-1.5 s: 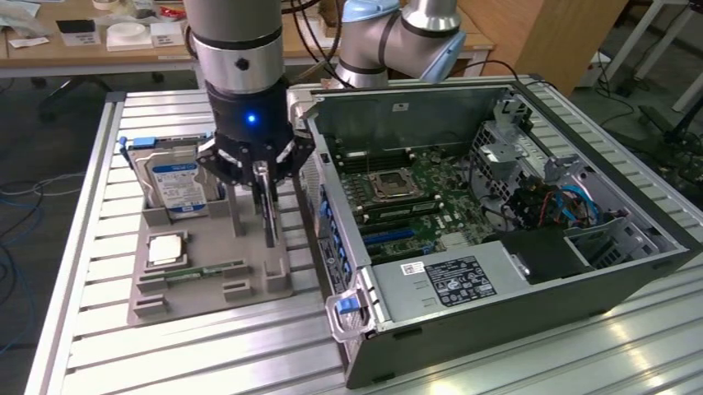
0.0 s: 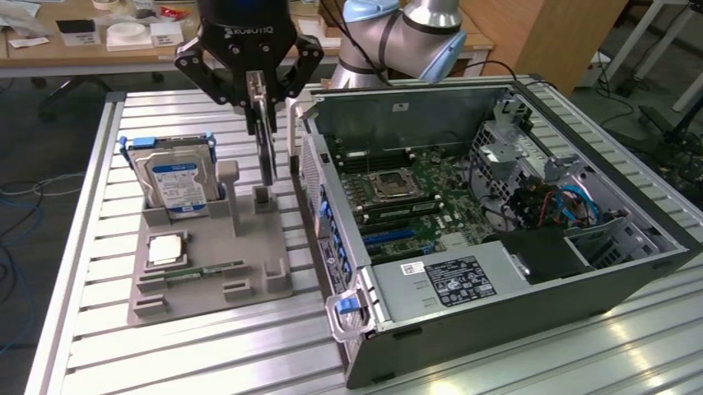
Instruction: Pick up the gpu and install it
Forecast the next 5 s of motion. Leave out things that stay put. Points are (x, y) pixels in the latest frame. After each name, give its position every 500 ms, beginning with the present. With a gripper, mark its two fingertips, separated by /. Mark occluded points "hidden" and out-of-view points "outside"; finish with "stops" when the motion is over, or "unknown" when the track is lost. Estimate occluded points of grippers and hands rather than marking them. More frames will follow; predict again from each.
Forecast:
black graphics card: (264, 135) (264, 134) (265, 133) (266, 132) (267, 131) (271, 130) (277, 129) (281, 129) (287, 129) (292, 128) (298, 128)
gripper: (270, 130)/(254, 131) (269, 128)/(254, 129) (269, 125)/(254, 127) (269, 125)/(254, 127) (271, 125)/(255, 126) (276, 124)/(260, 126) (280, 124)/(265, 125) (284, 124)/(268, 125) (289, 123)/(274, 124) (296, 122)/(280, 124) (301, 121)/(286, 123)

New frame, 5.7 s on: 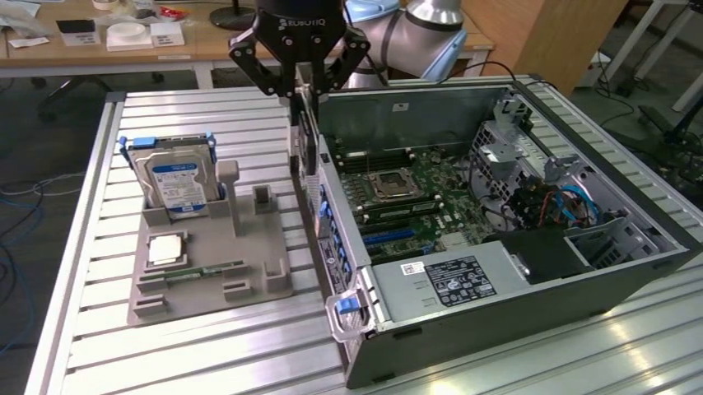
black graphics card: (308, 127) (315, 127) (325, 126) (335, 125) (344, 124) (354, 123) (361, 122) (366, 122) (370, 122) (374, 121) (379, 121)
gripper: (310, 121)/(295, 122) (318, 120)/(303, 121) (327, 119)/(312, 120) (336, 117)/(322, 119) (346, 116)/(331, 117) (355, 115)/(341, 116) (362, 114)/(348, 115) (367, 114)/(353, 115) (371, 113)/(357, 115) (372, 113)/(359, 114) (378, 112)/(365, 114)

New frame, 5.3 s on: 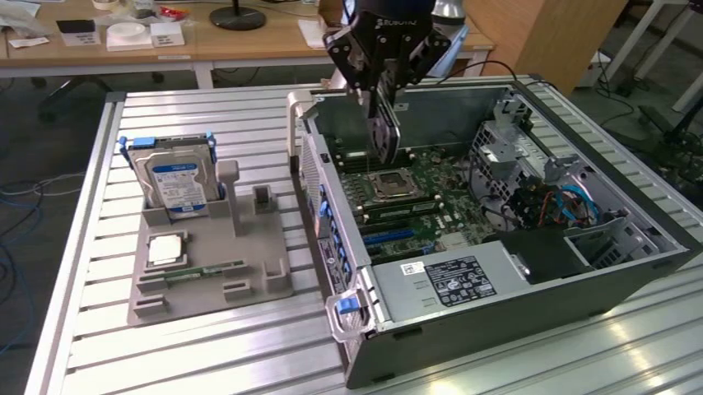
black graphics card: (382, 121) (391, 120) (399, 119) (408, 118) (412, 118) (416, 118) (420, 118) (426, 117) (431, 117) (436, 116) (437, 116)
gripper: (383, 112)/(369, 113) (391, 111)/(377, 112) (399, 110)/(386, 111) (408, 109)/(395, 111) (412, 109)/(399, 110) (413, 109)/(400, 110) (418, 108)/(405, 109) (425, 108)/(412, 109) (431, 107)/(418, 108) (434, 107)/(422, 108) (436, 107)/(424, 108)

